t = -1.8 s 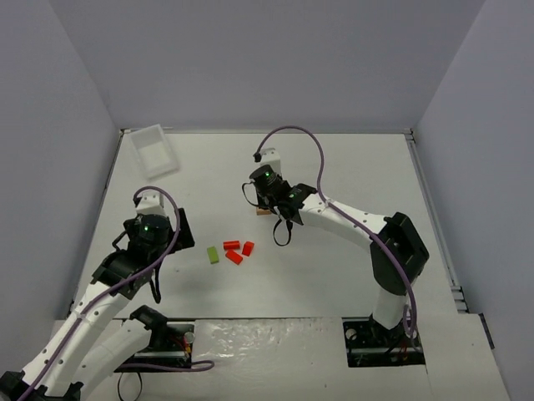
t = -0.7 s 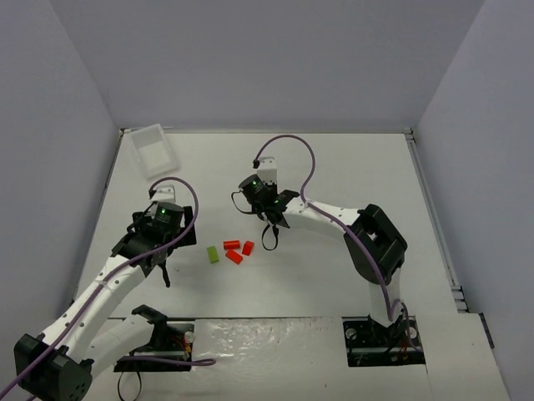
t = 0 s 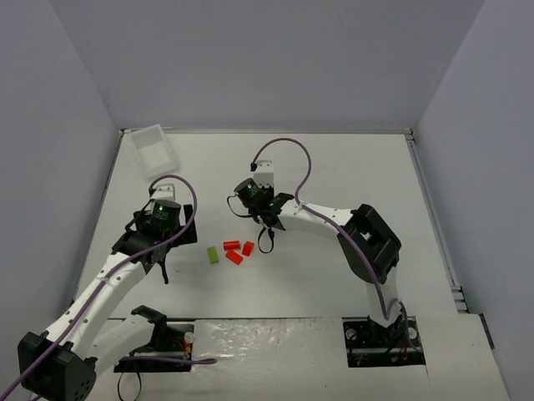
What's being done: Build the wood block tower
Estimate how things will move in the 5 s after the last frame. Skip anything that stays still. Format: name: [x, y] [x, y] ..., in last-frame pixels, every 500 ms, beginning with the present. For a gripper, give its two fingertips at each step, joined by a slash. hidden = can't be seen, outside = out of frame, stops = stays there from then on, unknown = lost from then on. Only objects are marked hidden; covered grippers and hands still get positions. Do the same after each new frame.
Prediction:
robot's left gripper: [158, 235]/[189, 231] [158, 234]/[189, 230] [159, 234]/[189, 230] [159, 233]/[190, 229] [160, 233]/[190, 229] [160, 233]/[190, 229] [161, 233]/[191, 229] [161, 233]/[191, 229] [170, 237]/[200, 231] [196, 255]/[218, 250] [203, 260]/[218, 257]
robot's right gripper: [258, 202]/[259, 202] [259, 202]/[261, 202] [258, 204]/[260, 204] [258, 205]/[259, 204] [258, 205]/[259, 205] [258, 203]/[260, 203] [258, 203]/[260, 203] [254, 203]/[264, 203] [252, 199]/[269, 198] [279, 192]/[301, 192] [301, 201]/[323, 202]

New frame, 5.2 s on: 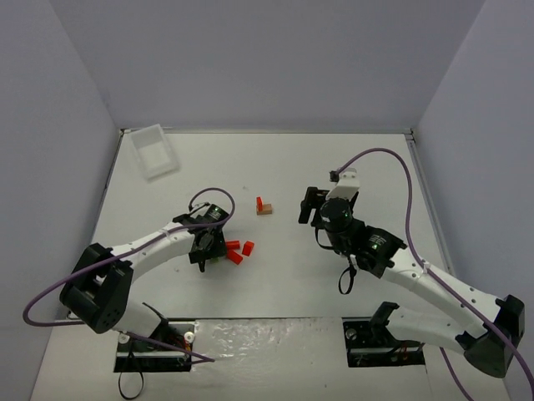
green rectangular block: [214, 254] [215, 252] [217, 250] [217, 250] [217, 250] [221, 237] [228, 214] [239, 213] [241, 210] [243, 207] [256, 200]
red cylinder block: [231, 245] [231, 245] [231, 245] [231, 245] [231, 244] [231, 243] [231, 241] [231, 235] [231, 234] [231, 234] hidden
robot's left gripper: [206, 258]/[220, 255] [215, 253]/[215, 253] [205, 233]/[219, 232] [210, 251]/[226, 249] [212, 252]/[224, 251] [216, 253]/[221, 252] [225, 218]/[230, 219] [240, 210]/[244, 214] [241, 209]/[245, 213] [243, 208]/[247, 212] [222, 206]/[247, 220]
robot's right gripper: [304, 203]/[326, 204] [304, 206]/[326, 207] [284, 204]/[305, 200] [285, 208]/[306, 204] [287, 211]/[308, 208] [286, 212]/[307, 208] [260, 203]/[279, 197] [240, 203]/[254, 198] [241, 204]/[247, 202] [244, 203]/[246, 202] [254, 197]/[256, 196]

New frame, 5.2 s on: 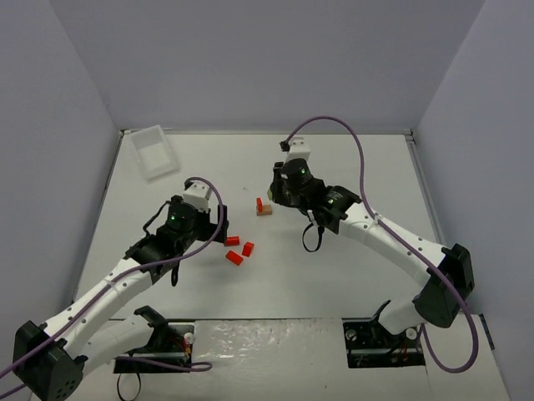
robot's left gripper: [200, 214]/[228, 221] [176, 229]/[206, 231] stops
robot's right gripper: [272, 187]/[274, 187] [276, 194]/[278, 193] [270, 193]/[272, 193] [268, 197]/[269, 197] stops

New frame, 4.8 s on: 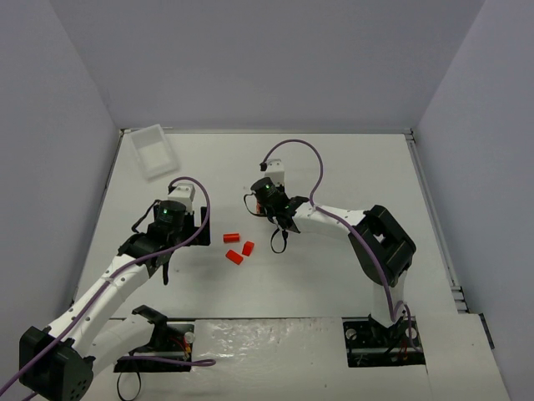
robot's left gripper: [179, 228]/[208, 230] [179, 228]/[208, 229] [183, 229]/[211, 230] [212, 255]/[239, 251] [214, 247]/[241, 239] [174, 241]/[202, 231] [164, 244]/[194, 239] stops
robot's right gripper: [265, 200]/[269, 200] [265, 199]/[270, 199] [266, 186]/[273, 186] [286, 188]/[298, 188] [284, 200]/[305, 199] [253, 202]/[278, 200] [251, 204]/[276, 204] [250, 205]/[273, 205] [251, 206]/[270, 206] stops

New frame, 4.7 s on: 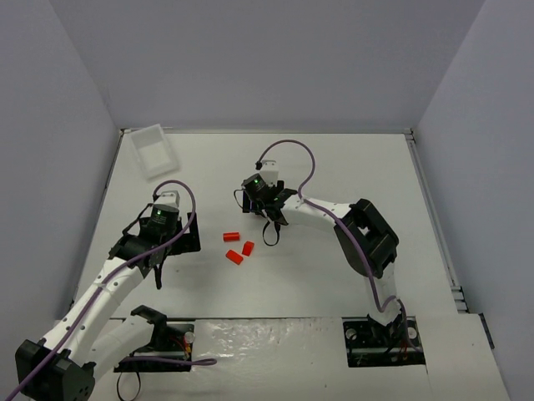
robot's left gripper: [166, 243]/[196, 240] [166, 244]/[196, 240] [166, 244]/[196, 240] [167, 243]/[196, 241] [167, 243]/[197, 240] [168, 242]/[197, 240] [174, 246]/[202, 241] [206, 260]/[233, 250] [228, 264]/[245, 255] [234, 263]/[245, 256] [237, 263]/[244, 258]
robot's right gripper: [250, 204]/[268, 205] [250, 206]/[267, 206] [250, 206]/[266, 206] [249, 206]/[265, 206] [249, 206]/[265, 206] [248, 206]/[266, 206] [253, 196]/[275, 196] [287, 193]/[312, 195] [306, 205]/[331, 207] [307, 207]/[332, 208] [309, 209]/[333, 210]

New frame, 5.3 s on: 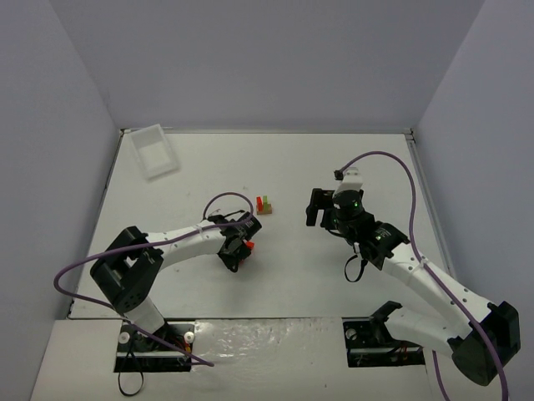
red rectangular block: [235, 257] hidden hidden [242, 229] [243, 229] [244, 229] [248, 227] [256, 221] [292, 198] hidden hidden
robot's left gripper: [238, 262]/[243, 259] [231, 262]/[235, 259] [228, 238]/[233, 240] [236, 234]/[241, 238] [240, 230]/[244, 234] [240, 230]/[244, 234] [242, 230]/[246, 234] [231, 221]/[252, 239] [179, 223]/[210, 225] [168, 236]/[197, 232] [169, 236]/[198, 232]
robot's right gripper: [309, 210]/[333, 210] [296, 215]/[318, 212] [265, 199]/[281, 195] [239, 209]/[250, 206] [235, 215]/[245, 213] [240, 221]/[248, 219] [245, 220]/[246, 220] [256, 213]/[258, 213] [289, 192]/[291, 192] [280, 193]/[282, 193] [273, 195]/[275, 195]

